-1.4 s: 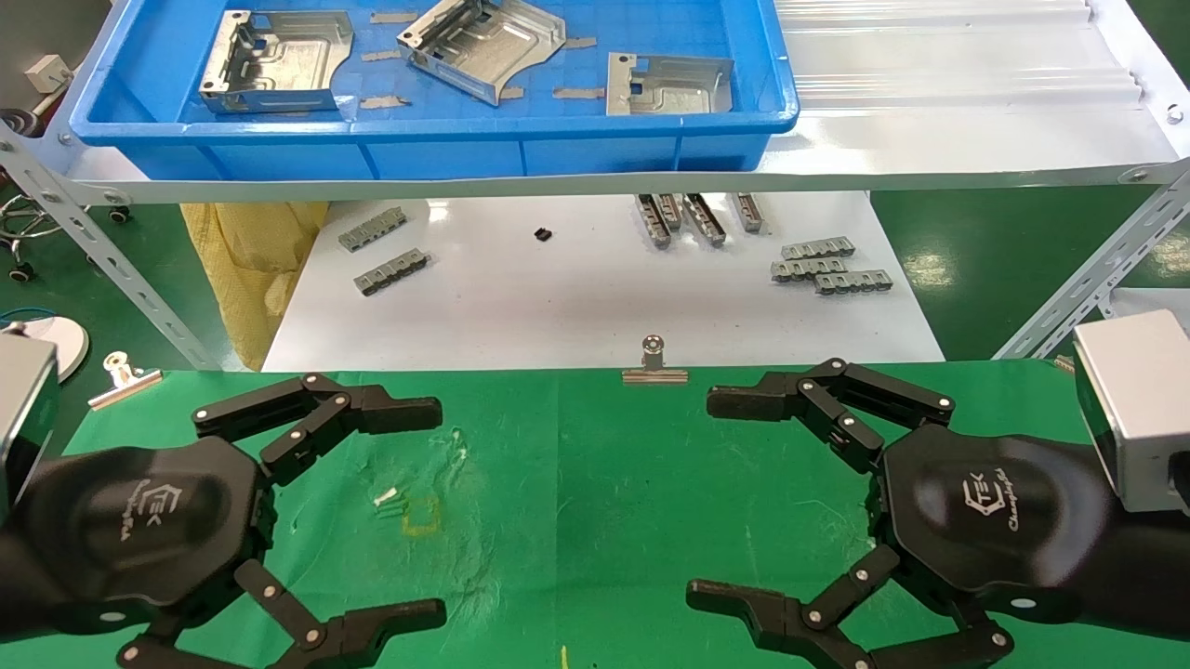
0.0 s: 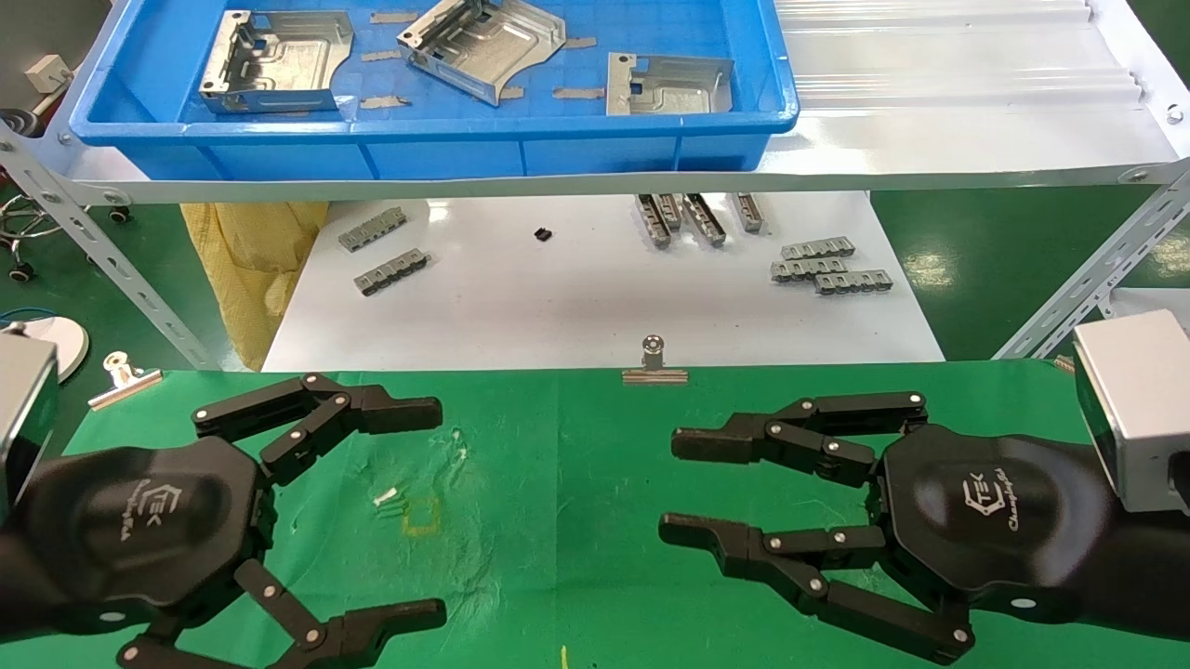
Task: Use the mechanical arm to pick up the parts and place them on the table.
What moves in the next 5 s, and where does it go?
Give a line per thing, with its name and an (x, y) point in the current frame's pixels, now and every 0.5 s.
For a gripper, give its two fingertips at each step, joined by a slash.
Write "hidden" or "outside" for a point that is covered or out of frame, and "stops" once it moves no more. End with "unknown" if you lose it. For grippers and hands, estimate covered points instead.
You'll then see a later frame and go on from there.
silver sheet-metal bracket: (482, 45) (482, 45) (482, 45) (482, 45) (486, 46) (508, 51) (529, 57) (533, 106) (466, 328) (416, 504) (428, 498)
robot's left gripper: (435, 585)/(432, 424) (466, 348)/(436, 220) outside (469, 11)/outside (471, 20)/outside (458, 4)/outside outside (508, 59)/(502, 45) (454, 350)/(454, 337) (430, 441)/(432, 429) (431, 443)/(432, 424)
robot's right gripper: (672, 540)/(678, 439) (665, 500)/(667, 471) (665, 491)/(666, 481) (665, 491)/(666, 480) (666, 512)/(669, 462) (677, 557)/(685, 427) (694, 591)/(702, 406) stops

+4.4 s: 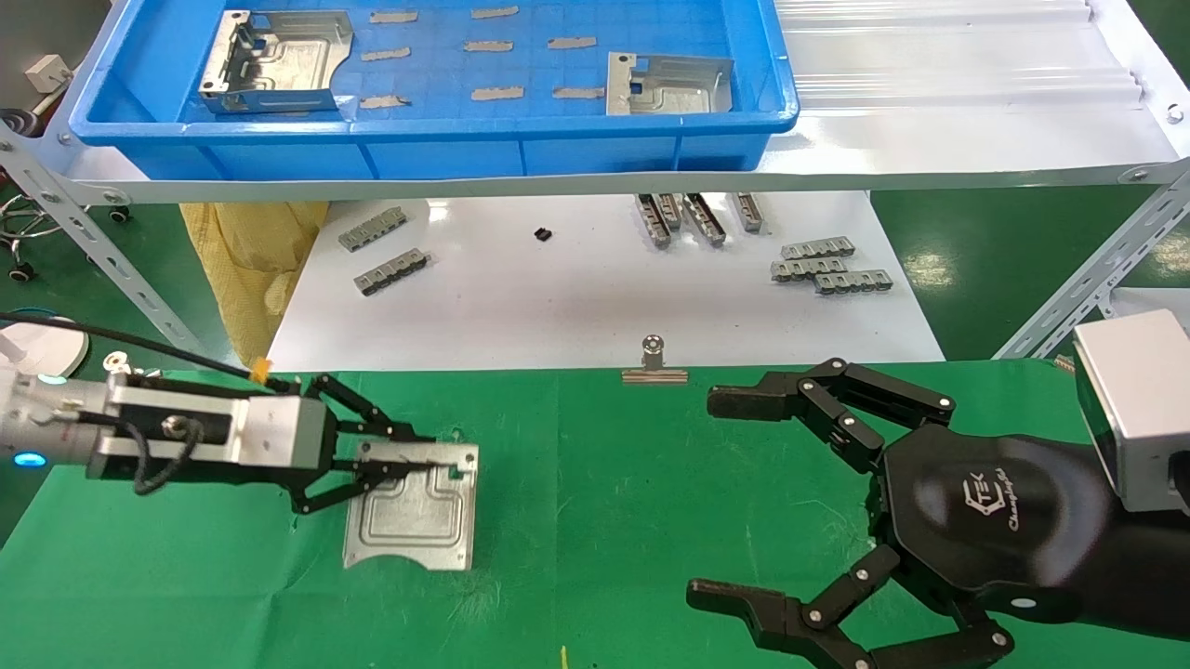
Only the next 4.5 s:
robot's left gripper: (431, 436)/(432, 424) (430, 444)/(431, 428) (442, 424)/(439, 383) (439, 428)/(430, 356) (437, 419)/(420, 332) (435, 416)/(413, 322) (433, 450)/(414, 339) (435, 558)/(429, 408) (435, 607)/(434, 438) (435, 594)/(433, 430)

